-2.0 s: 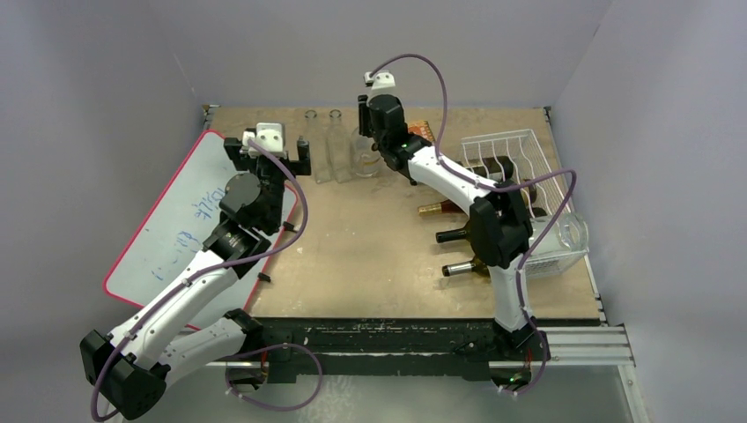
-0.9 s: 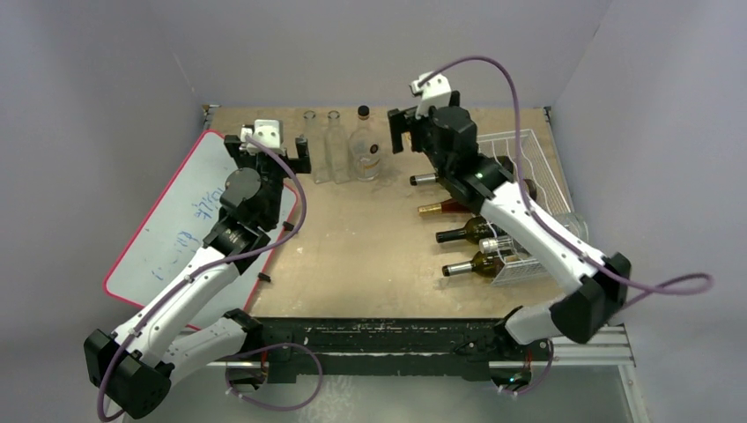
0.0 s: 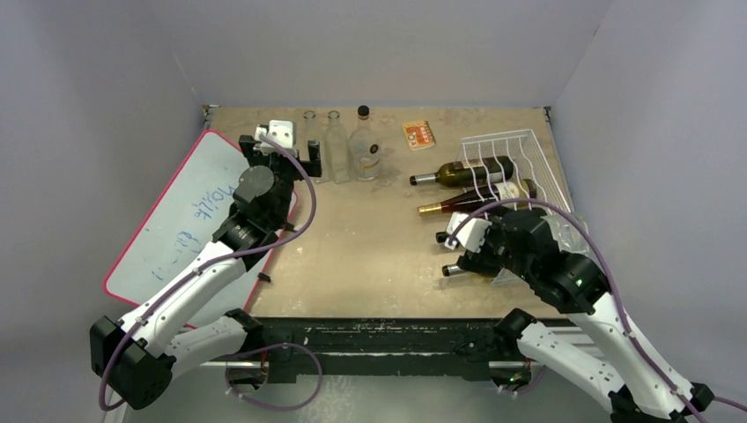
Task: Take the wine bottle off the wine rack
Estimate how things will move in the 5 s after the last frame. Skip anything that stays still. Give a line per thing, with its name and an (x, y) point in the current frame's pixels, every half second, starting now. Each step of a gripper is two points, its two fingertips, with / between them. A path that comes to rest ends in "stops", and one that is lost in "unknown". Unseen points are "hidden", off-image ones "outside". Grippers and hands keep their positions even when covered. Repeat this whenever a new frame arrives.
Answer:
clear bottle with silver cap: (543, 238) (543, 238) (543, 238) (543, 238) (543, 238) (527, 228) hidden (490, 187) (431, 158) (415, 148) (403, 149)
robot's right gripper: (476, 248)/(491, 212) (486, 256)/(490, 227) (495, 249)/(497, 224) (496, 244)/(496, 222) (495, 241)/(496, 229) (485, 218)/(491, 206) (484, 191)/(495, 182) (486, 151)/(501, 145) (428, 115)/(442, 111) (408, 107)/(421, 104) (397, 119)/(408, 116)

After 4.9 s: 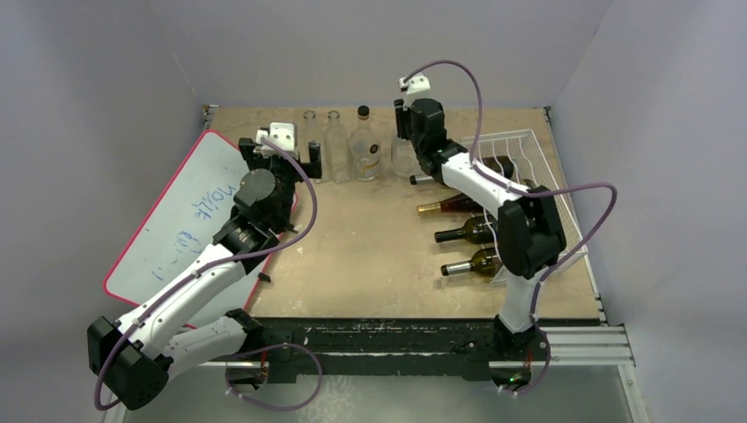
robot's left gripper: (268, 137)/(310, 140) (267, 137)/(309, 140) (267, 137)/(309, 140) (266, 137)/(308, 140) (266, 137)/(308, 140) (283, 141)/(324, 146) (288, 143)/(329, 150) (274, 138)/(316, 142) stops
robot's right gripper: (400, 115)/(411, 112) (390, 112)/(401, 109) (383, 106)/(403, 101) (396, 97)/(432, 90) (427, 162)/(463, 154) (433, 199)/(466, 180) (434, 242)/(445, 210) (461, 274)/(456, 242) (458, 272)/(451, 243) (457, 278)/(449, 251) (455, 274)/(451, 262)

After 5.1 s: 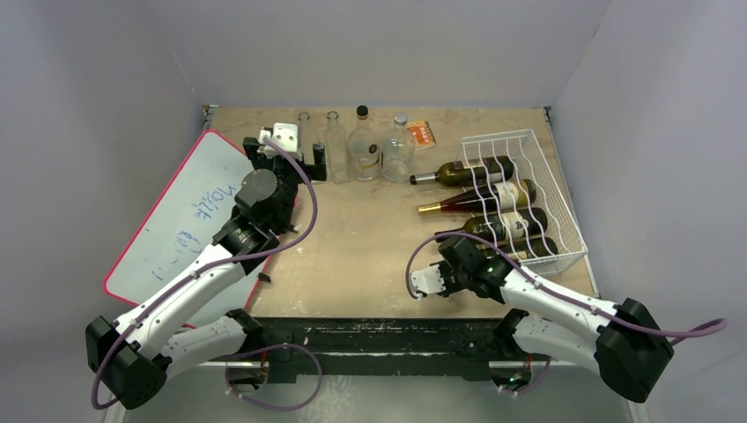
green wine bottle with brown label: (503, 258) (491, 260) (464, 262) (432, 259) (383, 241) (353, 201) (328, 175) (316, 169) stops
robot's left gripper: (274, 137)/(316, 142) (272, 138)/(314, 142) (267, 139)/(309, 143) (258, 140)/(301, 141) (240, 144)/(283, 138) (237, 146)/(280, 138) (234, 146)/(278, 138) (231, 146)/(275, 138) (229, 146)/(273, 137) (225, 146)/(269, 137) (217, 147)/(261, 136)
robot's right gripper: (454, 273)/(452, 264) (442, 280)/(439, 270) (412, 274)/(410, 263) (389, 258)/(390, 247) (361, 216)/(366, 206) (337, 167)/(346, 161) (313, 142)/(322, 137) (303, 136)/(312, 131) (301, 134)/(311, 129) (297, 129)/(321, 119) (347, 143)/(377, 131)

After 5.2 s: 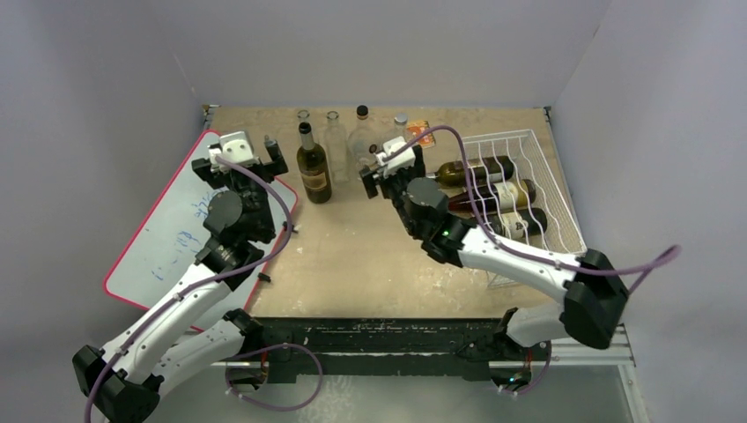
dark green wine bottle with white label: (495, 228) (495, 228) (495, 228) (495, 228) (495, 228) (494, 227) (483, 229) (464, 234) (437, 239) (396, 234) (364, 206)
robot's left gripper: (218, 147)/(262, 136) (224, 147)/(268, 138) (227, 147)/(270, 138) (229, 147)/(272, 138) (232, 148)/(275, 139) (232, 148)/(275, 139) (234, 148)/(277, 139) stops
robot's right gripper: (366, 164)/(397, 150) (376, 220)/(400, 190) (409, 250)/(421, 218) (439, 261)/(445, 229) (456, 248)/(462, 218) (457, 237)/(461, 220) (448, 229)/(450, 219) (430, 241)/(430, 231) (406, 245)/(407, 235) (369, 233)/(375, 223) (352, 190)/(361, 182)

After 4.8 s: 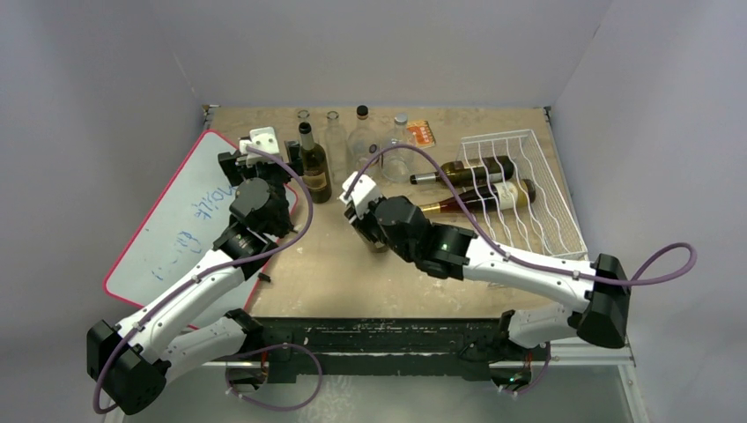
dark green wine bottle with white label: (370, 223) (356, 183) (347, 165) (341, 161) stops
robot's right gripper: (355, 210)/(363, 202) (350, 155)/(361, 151) (342, 139)/(352, 135) (334, 138)/(344, 135) (331, 139)/(341, 135) (318, 134)/(344, 126) (328, 135)/(357, 123) (366, 165)/(397, 149) (394, 198)/(425, 174) (421, 230)/(436, 201) (429, 231)/(437, 205)

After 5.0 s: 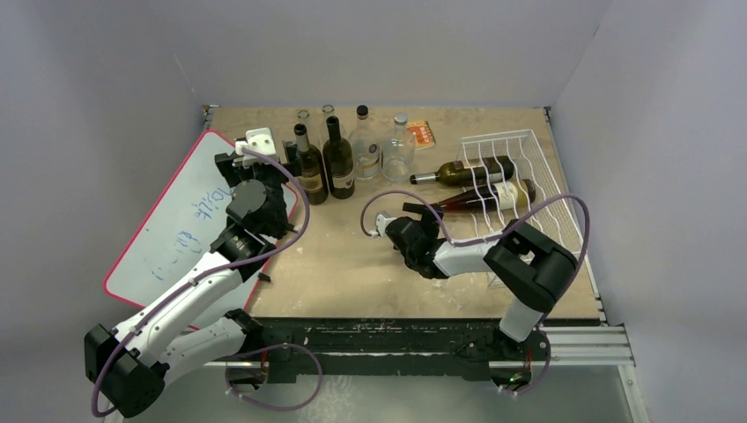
amber wine bottle with gold foil: (483, 199) (483, 199) (483, 199) (477, 201) (455, 207) (429, 216) (406, 215) (393, 196) (384, 180) (377, 172) (373, 166)
robot's right gripper: (429, 230)/(437, 204) (433, 212)/(439, 192) (436, 206)/(438, 196) (432, 209)/(433, 200) (414, 217)/(415, 208) (390, 230)/(392, 221) (372, 215)/(379, 205) (374, 175)/(384, 168) (369, 145)/(379, 140) (366, 132)/(376, 128) (362, 127)/(373, 124)

